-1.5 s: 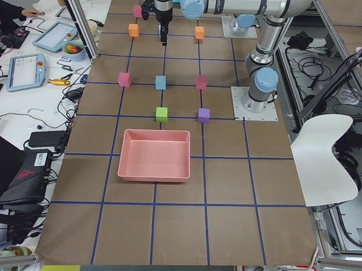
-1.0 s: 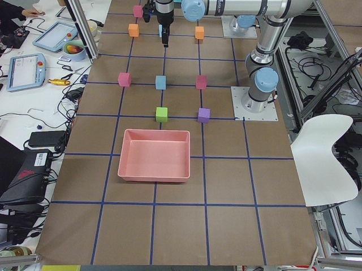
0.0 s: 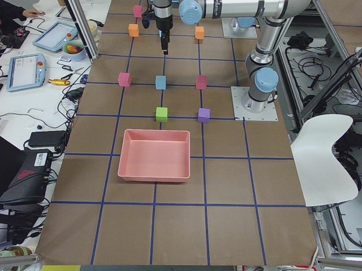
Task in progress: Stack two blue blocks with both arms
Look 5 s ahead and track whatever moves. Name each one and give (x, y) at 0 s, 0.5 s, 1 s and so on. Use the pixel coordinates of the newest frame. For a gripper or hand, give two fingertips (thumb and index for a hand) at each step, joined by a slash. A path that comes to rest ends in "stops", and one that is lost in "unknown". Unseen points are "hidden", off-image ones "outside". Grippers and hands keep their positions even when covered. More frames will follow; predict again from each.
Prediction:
light blue block: (161, 82) (161, 82) (161, 82) (161, 83) (161, 83) (161, 84) (160, 84) (158, 83) (154, 72) (152, 68) (153, 66)
light blue block: (163, 30) hidden hidden hidden hidden (163, 31) (163, 31) (165, 33) (181, 48) (189, 55) (189, 57)
left gripper: (166, 54)/(165, 49) (165, 65)/(164, 59) (164, 75)/(163, 69) (162, 84)/(163, 78) (160, 85)/(161, 79) (158, 87)/(160, 81) (157, 87)/(159, 81) (156, 86)/(158, 80) (151, 76)/(153, 70) (150, 72)/(152, 66) (151, 69)/(152, 64)
right gripper: outside outside outside (156, 9)/(156, 6) (160, 20)/(159, 16) (164, 31)/(163, 26) (164, 32)/(163, 27) (165, 34)/(164, 30) (181, 49)/(180, 45) (189, 57)/(188, 52) (189, 49)/(188, 44)

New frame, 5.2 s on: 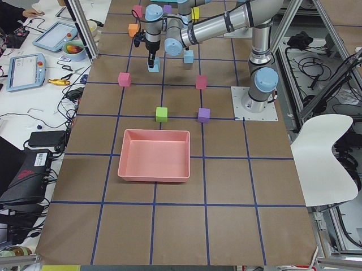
light blue block: (154, 64) (164, 52) (175, 48) (183, 48) (185, 48) (186, 49) stops
left gripper: (151, 68)/(153, 62) (162, 55)/(163, 50) (173, 51)/(174, 46) (181, 50)/(182, 46) (183, 51)/(184, 46) (184, 52)/(185, 47) (182, 50)/(183, 45) (178, 45)/(179, 40) (174, 41)/(174, 36) (164, 42)/(165, 37) (165, 42)/(165, 37)
right gripper: (187, 41)/(186, 36) (179, 31)/(178, 27) outside outside outside outside outside outside outside outside outside
person's hand: (38, 16)/(44, 14) (38, 16)/(44, 14) (34, 16)/(40, 14) (30, 17)/(36, 14) outside outside outside outside outside outside outside

